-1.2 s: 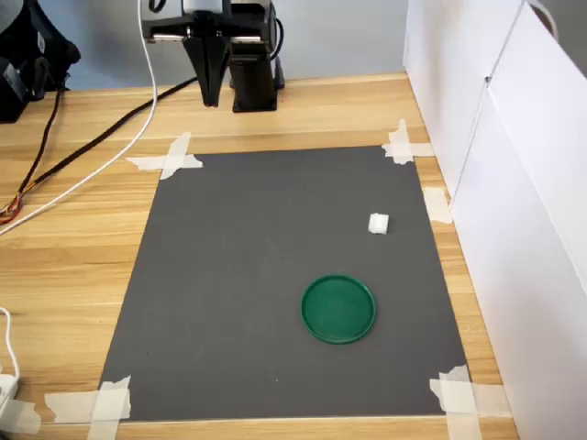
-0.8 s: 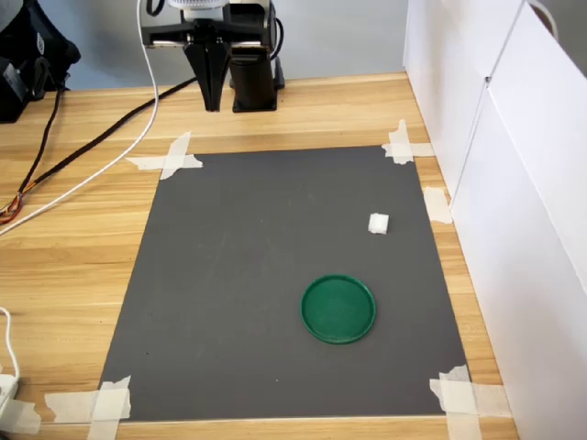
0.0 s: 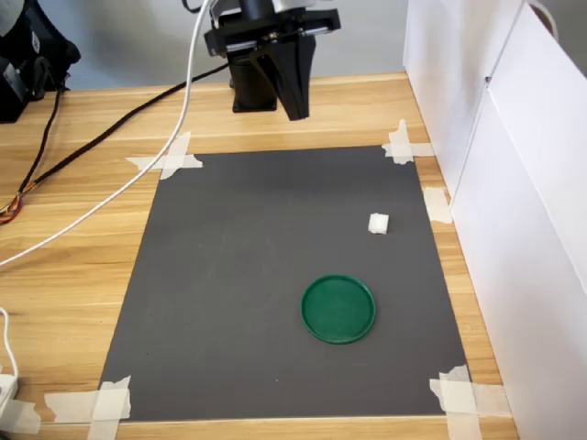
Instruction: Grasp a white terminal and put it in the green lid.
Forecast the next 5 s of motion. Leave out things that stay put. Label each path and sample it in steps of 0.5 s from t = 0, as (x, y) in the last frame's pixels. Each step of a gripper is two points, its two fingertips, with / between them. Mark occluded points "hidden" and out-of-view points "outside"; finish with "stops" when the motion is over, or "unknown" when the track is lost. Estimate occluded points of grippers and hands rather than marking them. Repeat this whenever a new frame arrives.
white terminal: (378, 224) (378, 224) (378, 224) (378, 224) (378, 224) (378, 224) (378, 224) (381, 220) (368, 239) (343, 274) (331, 294)
gripper: (301, 121)/(301, 121) (345, 151)/(345, 151) (360, 164)/(347, 186) (384, 145)/(361, 183) (398, 169)/(372, 204) (395, 200)/(369, 233) (392, 206)/(369, 236) (389, 215)/(375, 234) (388, 213)/(371, 232) (351, 265)/(332, 285) (334, 287)/(315, 307)

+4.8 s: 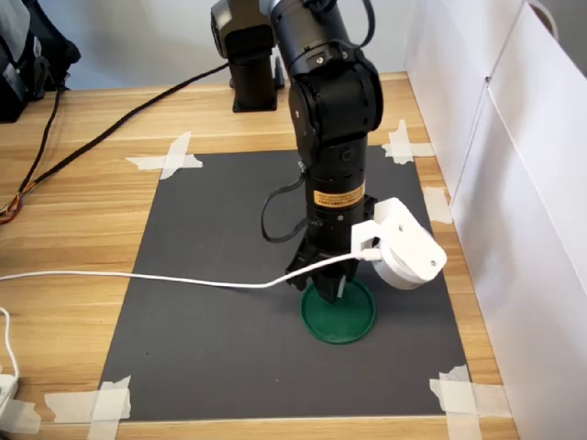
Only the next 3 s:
white terminal: (337, 287) (324, 305) (331, 307) (337, 310) stops
gripper: (343, 276)/(326, 296) (333, 295)/(314, 315) (341, 295)/(323, 317) (348, 298)/(325, 319) (355, 288)/(328, 312) (325, 181)/(321, 182) (262, 17)/(262, 17)

